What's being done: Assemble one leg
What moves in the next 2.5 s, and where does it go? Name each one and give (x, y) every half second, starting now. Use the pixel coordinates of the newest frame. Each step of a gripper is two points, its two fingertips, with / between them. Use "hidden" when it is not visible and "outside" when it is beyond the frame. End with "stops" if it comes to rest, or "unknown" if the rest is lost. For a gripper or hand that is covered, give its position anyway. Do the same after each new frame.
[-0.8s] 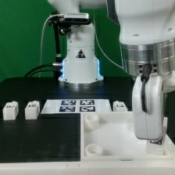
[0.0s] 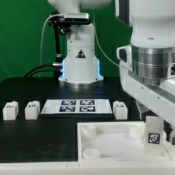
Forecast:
gripper: (148, 122)/(171, 139) (141, 128)/outside (151, 129)/(172, 132) (155, 128)/(169, 133) (162, 131)/(167, 137) (165, 131)/(166, 138)

